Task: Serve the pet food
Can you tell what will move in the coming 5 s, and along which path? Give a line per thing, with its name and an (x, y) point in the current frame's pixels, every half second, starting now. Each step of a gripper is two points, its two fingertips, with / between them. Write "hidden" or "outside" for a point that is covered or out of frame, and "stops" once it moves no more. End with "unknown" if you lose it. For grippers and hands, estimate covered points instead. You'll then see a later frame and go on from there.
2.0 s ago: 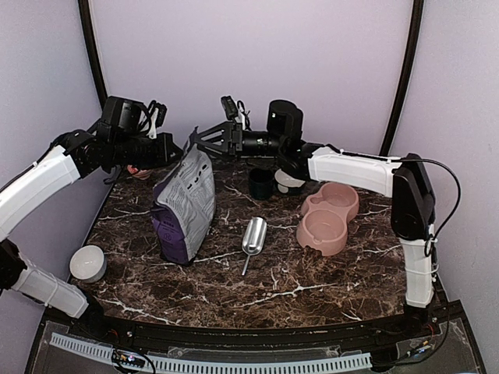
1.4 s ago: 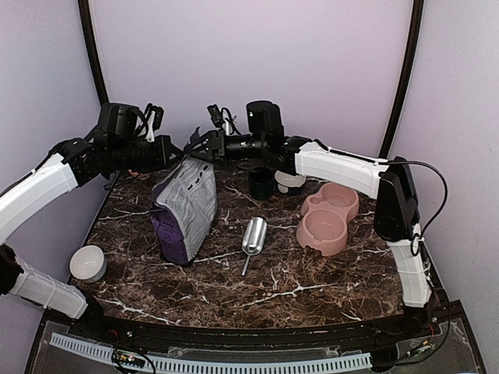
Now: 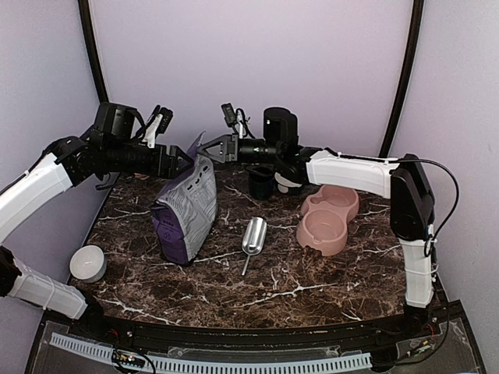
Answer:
purple and grey pet food bag: (186, 205) (186, 204) (189, 203) (192, 202) (196, 203) (200, 206) stops
robot's left gripper: (173, 161)/(193, 164) (175, 168)/(191, 172) (171, 177)/(193, 184) (175, 171)/(175, 171) (184, 157)/(187, 155) (177, 108)/(197, 104) (182, 132)/(195, 129) (191, 148)/(201, 144) (193, 148)/(200, 145) (199, 150)/(200, 150) (197, 150)/(197, 150)
robot's right gripper: (199, 151)/(199, 151) (209, 164)/(216, 167) (209, 167)/(218, 171) (200, 154)/(210, 159) (229, 147)/(241, 148) (211, 181)/(227, 172) (216, 136)/(228, 141) (210, 136)/(221, 143) (203, 137)/(212, 144) (201, 133)/(208, 139) (206, 139)/(213, 143)

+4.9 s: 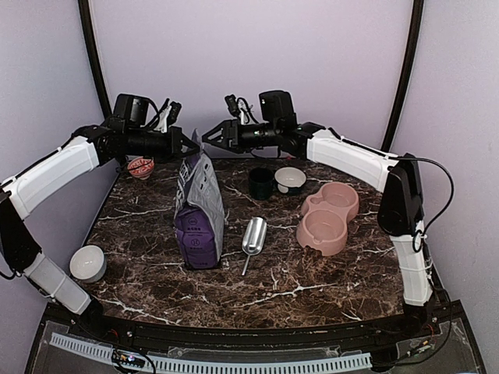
robot's left gripper: (197, 150)/(198, 150) (196, 150)/(197, 150) (196, 151)/(197, 151) (193, 151)/(193, 151) (179, 147)/(179, 147) (186, 147)/(186, 147) (187, 148)/(187, 148) (187, 148)/(187, 148) (188, 150)/(189, 150) (188, 152)/(188, 152) (168, 146)/(169, 146)
robot's right gripper: (205, 139)/(213, 143) (201, 139)/(209, 142) (200, 141)/(200, 141) (205, 148)/(205, 148) (215, 161)/(215, 161) (208, 117)/(218, 123) (192, 139)/(200, 144) (193, 144)/(199, 146) (192, 147)/(195, 148) (192, 152)/(193, 152) (207, 156)/(208, 156)

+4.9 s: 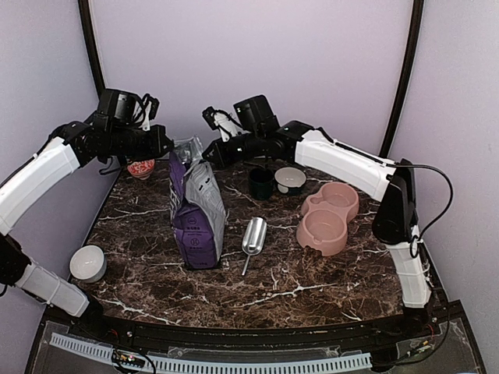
robot's left gripper: (171, 147)/(171, 146) (168, 146)/(177, 144) (173, 146)/(190, 143) (185, 149)/(196, 148) (186, 150)/(193, 149) (187, 153)/(190, 152) (186, 153)/(188, 153) (188, 153)/(188, 153) (190, 153)/(191, 153) (190, 153)/(191, 153) (181, 152)/(182, 152)
robot's right gripper: (205, 157)/(205, 157) (204, 156)/(215, 151) (242, 86)/(252, 105) (247, 60)/(249, 87) (265, 43)/(259, 72) (270, 41)/(259, 71) (269, 75)/(261, 102) (247, 73)/(258, 96) (204, 132)/(225, 144) (202, 151)/(207, 152) (214, 152)/(215, 152)

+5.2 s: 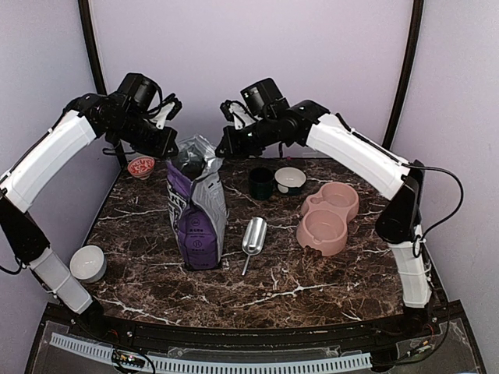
robot's left gripper: (175, 152)/(175, 152) (169, 147)/(182, 149) (175, 156)/(192, 157) (180, 168)/(201, 168) (183, 172)/(192, 173) (185, 174)/(186, 174) (176, 170)/(177, 170) (163, 172)/(163, 172) (155, 153)/(161, 155) (168, 132)/(190, 137) (207, 159)/(229, 168)
robot's right gripper: (220, 152)/(220, 152) (206, 149)/(216, 149) (196, 157)/(220, 156) (201, 157)/(227, 155) (201, 163)/(224, 163) (202, 170)/(203, 170) (211, 164)/(211, 164) (215, 167)/(216, 167) (217, 137)/(228, 137) (241, 137)/(265, 138) (264, 150)/(289, 152)

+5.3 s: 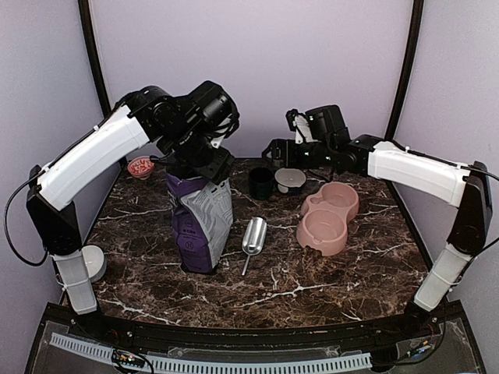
robot's left gripper: (205, 165)/(226, 176) (212, 173)/(214, 175) (216, 173)/(217, 173) (206, 149)/(219, 148) (208, 147)/(225, 148) (215, 152)/(216, 152) (216, 150)/(217, 150) (215, 134)/(217, 133) (222, 124)/(232, 122) (222, 143)/(239, 145) (222, 151)/(239, 154)
robot's right gripper: (264, 154)/(290, 156) (264, 161)/(289, 163) (259, 165)/(282, 166) (254, 171)/(277, 172) (254, 172)/(277, 173) (255, 172)/(278, 173) (253, 171)/(275, 172) (249, 176)/(270, 178) (253, 184)/(272, 184) (256, 199)/(274, 197) (253, 205)/(270, 203)

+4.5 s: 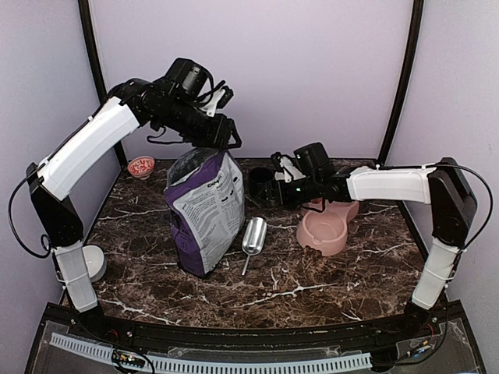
purple and grey pet food bag: (205, 208) (205, 208) (205, 208) (208, 209) (207, 209) (206, 207) (206, 207) (203, 206) (197, 205) (193, 202) (192, 201)
robot's left gripper: (222, 143)/(239, 145) (222, 151)/(239, 154) (226, 156)/(226, 156) (236, 159)/(236, 159) (232, 152)/(236, 153) (195, 123)/(216, 128) (179, 144)/(201, 152) (191, 163)/(193, 164) (180, 156)/(181, 157) (170, 153)/(171, 153) (169, 127)/(186, 130)
robot's right gripper: (256, 199)/(274, 197) (253, 205)/(270, 203) (246, 198)/(263, 196) (230, 196)/(245, 196) (227, 195)/(243, 194) (235, 182)/(254, 180) (257, 182)/(278, 178) (259, 183)/(281, 179) (258, 183)/(280, 178) stops

